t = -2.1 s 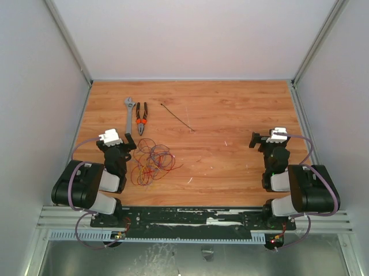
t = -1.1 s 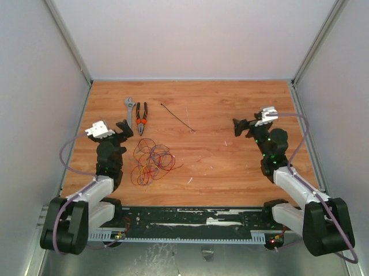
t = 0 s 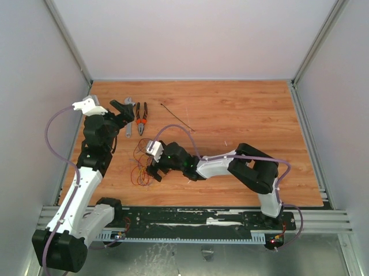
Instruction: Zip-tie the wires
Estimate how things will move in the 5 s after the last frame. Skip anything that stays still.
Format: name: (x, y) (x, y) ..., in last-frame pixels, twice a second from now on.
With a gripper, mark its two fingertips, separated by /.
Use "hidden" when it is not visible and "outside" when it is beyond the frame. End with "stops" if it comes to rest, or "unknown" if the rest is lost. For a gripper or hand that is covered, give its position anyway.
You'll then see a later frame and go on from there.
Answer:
tangled bundle of coloured wires: (154, 160) (152, 159) (162, 162) (219, 129) (253, 107) (239, 114) stops
yellow wire: (148, 168) (147, 168) (156, 164) (209, 127) (243, 111) (233, 129) (232, 126) (232, 125) (230, 119) (224, 58) (215, 69)
red wire: (153, 164) (151, 163) (161, 164) (218, 132) (253, 110) (238, 117) stops
left gripper: (115, 100)/(134, 116) (116, 101)/(134, 117) (115, 101)/(133, 117) (114, 101)/(133, 117) (115, 100)/(134, 117) (122, 100)/(140, 117) (134, 100)/(150, 115) (139, 101)/(156, 113) (141, 102)/(159, 113) (149, 104)/(166, 113) (153, 105)/(170, 111)
right gripper: (158, 181)/(148, 170) (154, 173)/(148, 167) (168, 159)/(165, 156) (219, 120)/(219, 119) (252, 95)/(257, 95) (244, 108)/(257, 109) (232, 128)/(246, 129) (216, 132)/(227, 132) (220, 115)/(224, 116) (227, 55)/(229, 57) (220, 60)/(221, 62)

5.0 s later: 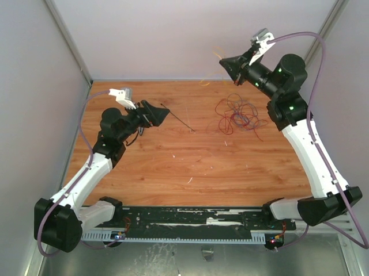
yellow wire: (215, 70) (213, 95) (208, 105) (208, 104) (210, 104) (223, 101) (221, 124) (211, 144) (204, 150) (206, 147) (208, 136)
left gripper: (153, 105)/(170, 111) (171, 109)/(174, 112) (185, 115)/(183, 121) (197, 118)/(196, 124) (203, 117)/(203, 119) (212, 109)/(212, 111) (213, 124)/(213, 127) (194, 142)/(193, 144) (181, 152)/(180, 154) (174, 150)/(173, 152) (153, 151)/(152, 152)
right gripper: (220, 61)/(220, 63) (217, 85)/(218, 86) (213, 90)/(214, 92) (212, 93)/(213, 95) (218, 95)/(219, 96) (240, 97)/(241, 98) (240, 130)/(243, 132) (232, 147)/(238, 147) (232, 147)/(240, 146) (243, 141)/(245, 142) (269, 137)/(271, 139)

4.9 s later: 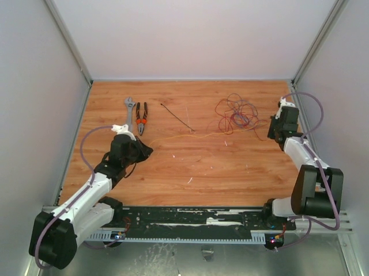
yellow wire: (208, 135) (212, 146) (211, 152) (211, 152) (215, 151) (220, 153) (222, 158) (222, 158) (222, 158) (218, 157) (209, 153)
left gripper: (153, 150)/(152, 151) (154, 156)/(153, 158) (154, 161)/(153, 163) (154, 158)/(152, 162) (156, 154)/(153, 159) (168, 150)/(166, 155) (185, 144)/(185, 149) (192, 145)/(191, 149) (190, 148)/(188, 151) (179, 156)/(177, 158) (160, 157)/(158, 160)
right gripper: (268, 136)/(270, 138) (274, 141)/(276, 143) (271, 147)/(273, 149) (266, 147)/(274, 149) (265, 142)/(274, 145) (265, 139)/(275, 142) (264, 140)/(274, 142) (260, 143)/(269, 144) (261, 144)/(267, 145) (260, 145)/(266, 147) (260, 143)/(264, 144)

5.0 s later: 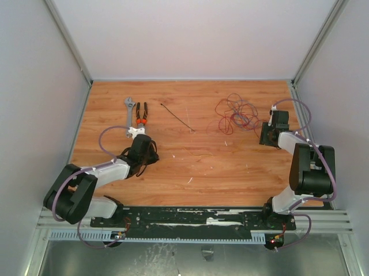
tangled bundle of coloured wires: (239, 114) (239, 114) (239, 114) (239, 114) (239, 114) (239, 114) (239, 114) (239, 114) (235, 115) (230, 116) (229, 117)
red wire: (237, 116) (237, 116) (237, 116) (237, 116) (237, 116) (236, 114) (235, 110) (235, 107) (231, 84) (230, 56) (226, 50)
left gripper: (159, 158)/(157, 160) (151, 157)/(150, 159) (149, 157)/(148, 159) (150, 155)/(148, 158) (146, 142)/(151, 153) (141, 131)/(154, 146) (140, 126)/(156, 140) (139, 122)/(157, 134) (138, 114)/(159, 122) (144, 106)/(165, 114) (167, 102)/(189, 116)
right gripper: (260, 143)/(264, 144) (260, 143)/(264, 144) (258, 144)/(264, 144) (254, 144)/(262, 145) (251, 140)/(261, 141) (246, 127)/(255, 128) (239, 108)/(245, 109) (232, 89)/(235, 90) (231, 47)/(232, 49) (232, 12)/(234, 13) outside

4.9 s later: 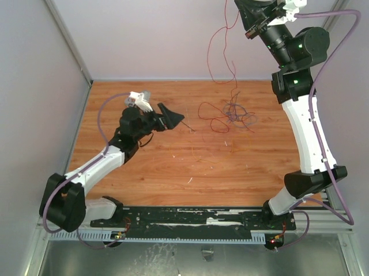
red wire: (225, 49) (230, 51) (232, 53) (243, 59) (255, 66) (249, 67) (233, 95) (217, 100) (201, 111) (197, 114) (196, 113)
left gripper: (161, 103)/(184, 117) (199, 92)/(216, 106) (222, 92)/(235, 106) (227, 80)/(235, 91) (226, 67)/(230, 72) (213, 43)/(214, 45) (184, 74)/(184, 76) (176, 84)/(177, 86) (175, 91)/(176, 94) (175, 92)/(175, 95) (175, 88)/(176, 90)
right gripper: outside outside (246, 2)/(247, 3) (259, 19)/(260, 21) (276, 41)/(277, 43) (282, 64)/(284, 65) (275, 92)/(277, 94) (257, 86)/(260, 88) (236, 80)/(245, 80) (215, 114)/(227, 113) (203, 130)/(212, 128)

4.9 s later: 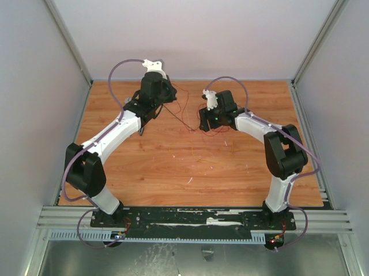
red wire: (196, 114) (195, 111) (188, 108) (197, 94) (210, 109) (221, 131) (220, 142) (218, 147) (219, 150) (221, 148) (222, 148)
left gripper: (175, 89)/(176, 91) (175, 82)/(175, 84) (155, 78)/(156, 80) (125, 88)/(125, 91) (127, 105)/(127, 107) (139, 123)/(139, 124) (149, 139)/(148, 141) (149, 151)/(148, 153) (147, 145)/(146, 152) (128, 130)/(142, 144) (124, 113)/(142, 128)
right gripper: (203, 131)/(213, 128) (201, 129)/(207, 129) (210, 120)/(213, 121) (263, 105)/(265, 106) (286, 113)/(287, 115) (295, 128)/(296, 130) (289, 136)/(291, 137) (285, 140)/(288, 142) (281, 138)/(290, 142) (280, 131)/(290, 135) (246, 126)/(260, 129)

